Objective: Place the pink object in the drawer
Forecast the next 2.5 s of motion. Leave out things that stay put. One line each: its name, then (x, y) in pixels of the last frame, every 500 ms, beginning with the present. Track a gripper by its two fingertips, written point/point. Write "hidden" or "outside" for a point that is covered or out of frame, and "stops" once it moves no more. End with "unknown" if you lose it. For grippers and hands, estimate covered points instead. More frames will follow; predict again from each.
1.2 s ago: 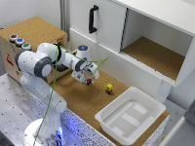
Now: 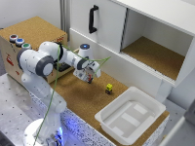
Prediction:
pink block: (90, 78) (82, 65) (73, 54) (61, 51) (55, 53) (55, 54)
gripper: (92, 76)/(89, 74) (89, 64)/(86, 62) (76, 50)/(72, 48) (62, 48)/(58, 47) (58, 48)/(54, 48) (57, 51)/(53, 52)

